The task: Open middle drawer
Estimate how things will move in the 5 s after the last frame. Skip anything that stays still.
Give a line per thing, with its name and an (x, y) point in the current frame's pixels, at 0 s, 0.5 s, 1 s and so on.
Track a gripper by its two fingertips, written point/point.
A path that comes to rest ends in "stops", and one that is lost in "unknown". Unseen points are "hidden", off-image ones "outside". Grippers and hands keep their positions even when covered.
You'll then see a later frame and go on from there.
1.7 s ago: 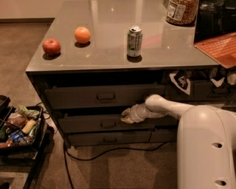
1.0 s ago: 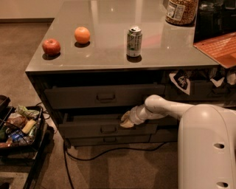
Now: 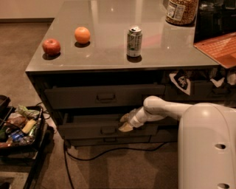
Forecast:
gray drawer with metal handle: (107, 126) (107, 127) (108, 129) (108, 131) stops
robot gripper: (119, 129)/(120, 121) (118, 131)/(119, 125) (118, 134)/(118, 128) (116, 138)/(117, 130) (115, 144)/(117, 132) (115, 151)/(116, 132) (115, 156)/(115, 130) (114, 159)/(115, 128) (116, 155)/(117, 122) (118, 152)/(118, 120) (117, 144)/(117, 128)

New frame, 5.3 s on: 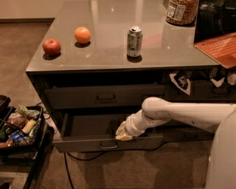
robot gripper: (116, 138)/(116, 134) (118, 138)/(117, 135) (120, 137)/(120, 134) (119, 133)/(119, 130) (118, 128)/(117, 125) (120, 128)/(119, 125) (121, 128)/(121, 125) (124, 128)/(123, 125) (125, 128)/(125, 125) (127, 130)/(126, 128) (127, 131)/(126, 129)

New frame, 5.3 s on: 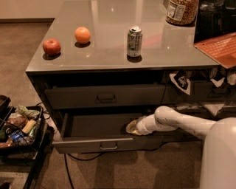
gray drawer with metal handle: (108, 133) (108, 137) (108, 140) (108, 141) (108, 141) (108, 141) (108, 141) (108, 141) (108, 142) (108, 145) (108, 149)
robot gripper: (127, 132)/(126, 129) (126, 137)/(126, 135) (124, 141)/(124, 139) (123, 147)/(123, 144) (122, 149)/(122, 146) (125, 144)/(125, 142) (130, 141)/(129, 139) (135, 145)/(134, 142) (136, 149)/(135, 147) (134, 155)/(134, 152) (132, 164)/(131, 158)

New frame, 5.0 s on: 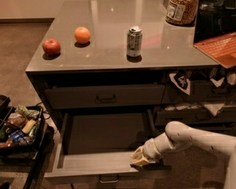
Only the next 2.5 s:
robot gripper: (132, 164)/(131, 158) (129, 166)/(128, 162) (126, 169)/(125, 165) (132, 159)/(131, 155) (140, 154)/(139, 150) (145, 150)/(145, 147)

